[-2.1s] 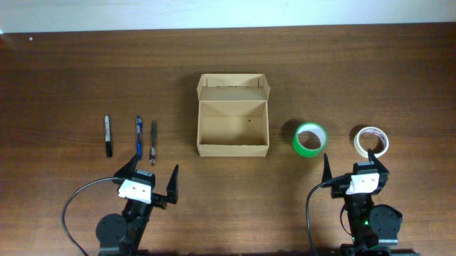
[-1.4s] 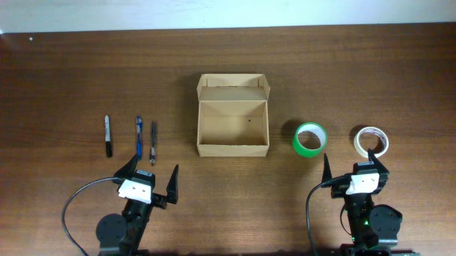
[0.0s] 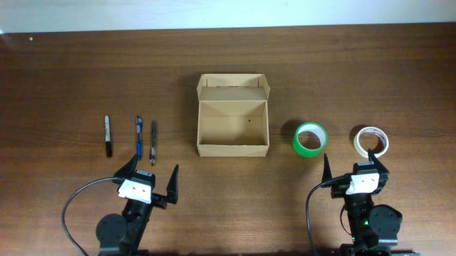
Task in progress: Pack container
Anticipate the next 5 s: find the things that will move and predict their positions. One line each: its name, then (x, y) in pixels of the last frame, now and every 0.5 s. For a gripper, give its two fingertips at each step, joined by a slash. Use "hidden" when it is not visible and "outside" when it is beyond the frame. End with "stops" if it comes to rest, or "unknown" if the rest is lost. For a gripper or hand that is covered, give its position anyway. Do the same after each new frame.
robot's left gripper: (138, 156)/(175, 165) (146, 158)/(182, 171) (121, 141)/(168, 160) (106, 128)/(159, 154) (77, 61)/(136, 79) (81, 51)/(135, 60) (84, 53)/(138, 62) (80, 64)/(134, 72) stops
robot's right gripper: (328, 155)/(367, 151) (324, 154)/(362, 149) (348, 181)/(395, 167) (356, 205)/(406, 176) (332, 101)/(371, 96) (328, 119)/(378, 101) (354, 90)/(396, 98) (310, 129)/(347, 132) (312, 111)/(344, 115) (315, 133)/(346, 138) (314, 139)/(338, 143)

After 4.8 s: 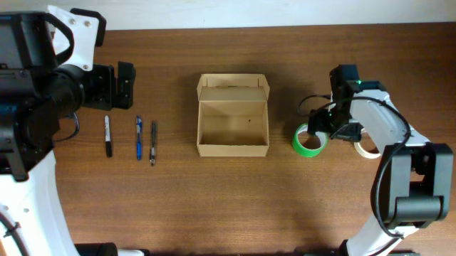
green tape roll: (310, 139) (311, 138) (312, 119) (277, 76) (240, 101) (227, 122) (228, 126) (226, 125) (221, 121) (219, 123) (218, 125)
robot's right gripper: (313, 133)/(342, 138) (323, 140)/(328, 141) (328, 136)/(328, 136) (301, 53)/(302, 53) (238, 110)/(239, 109) (241, 117)/(242, 117) (242, 120)/(243, 120) (239, 117)/(239, 116) (230, 117)/(237, 114) (230, 120)/(245, 114) (314, 59)/(360, 56)

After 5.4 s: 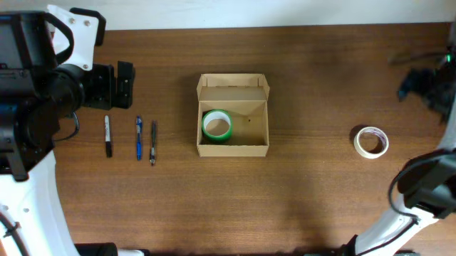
white tape roll: (371, 142) (371, 142) (371, 142) (371, 142) (371, 142) (376, 105) (299, 88) (245, 113) (215, 119) (198, 126) (204, 127)
robot's left gripper: (79, 64)/(133, 72) (86, 64)/(137, 73) (91, 66)/(140, 75) (91, 66)/(140, 75) (91, 66)/(140, 75) (91, 66)/(140, 75) (80, 56)/(131, 64) outside/(23, 56) outside/(5, 111) outside/(13, 115) outside/(15, 114)
robot's right gripper: (400, 103)/(437, 121) (364, 141)/(397, 156) (372, 125)/(404, 138) (378, 146)/(406, 161) (382, 151)/(383, 151) (388, 127)/(388, 128) (307, 71)/(307, 71) (254, 109)/(254, 109) (228, 113)/(228, 112) (209, 117)/(210, 116) (216, 118)/(216, 118)

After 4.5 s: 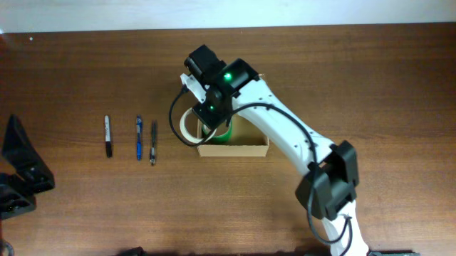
white tape roll: (198, 126) (204, 127) (217, 121) (222, 119) (219, 125) (217, 124) stops
robot's left gripper: outside/(13, 115) outside/(15, 114) outside/(19, 113) outside/(18, 113) outside/(19, 113) outside/(18, 113) outside/(18, 112) outside/(18, 112) outside/(48, 104) (54, 117)/(99, 109) (74, 128)/(113, 119)
robot's right gripper: (209, 117)/(210, 116) (216, 118)/(216, 118) (234, 110)/(234, 110) (232, 112)/(232, 112) (232, 118)/(232, 118) (229, 118)/(230, 117) (217, 122)/(236, 109) (216, 124)/(243, 106) (231, 62)/(273, 41) (356, 32)/(430, 31) (373, 92)/(441, 97)

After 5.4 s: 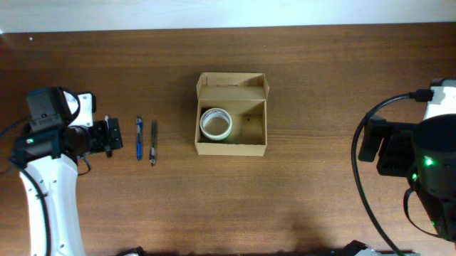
robot's left gripper: (82, 140)/(119, 134) (93, 142)/(126, 140) (100, 146)/(126, 145) (95, 145)/(121, 141) (98, 144)/(122, 138) (92, 139)/(114, 133) (100, 145)/(119, 138) (97, 136)/(116, 130) (100, 139)/(115, 134) stops
robot's right gripper: (368, 117)/(432, 120) (373, 116)/(439, 117) (373, 115)/(439, 116) (368, 117)/(432, 117) (361, 119)/(425, 118) (356, 122)/(417, 120) (352, 124)/(413, 121) (351, 124)/(412, 121) (350, 125)/(410, 121) stops

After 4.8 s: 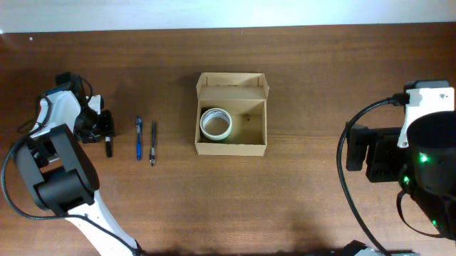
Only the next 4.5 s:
grey marker with black cap: (108, 136) (103, 137) (96, 105) (119, 62) hidden (240, 124) (244, 131) (240, 135) (235, 137) (234, 137)
robot's left gripper: (102, 140)/(115, 136) (105, 138)/(105, 138) (104, 131)/(105, 131) (116, 50)/(117, 50) (243, 71)/(244, 72) (247, 117)/(247, 118) (242, 132)/(242, 133) (230, 135)/(230, 135) (232, 130)/(233, 141) (231, 102)/(235, 112)
robot's right gripper: (349, 126)/(408, 122) (349, 126)/(408, 122) (349, 126)/(408, 122) (350, 126)/(411, 121) (409, 135)/outside (422, 136)/outside stops

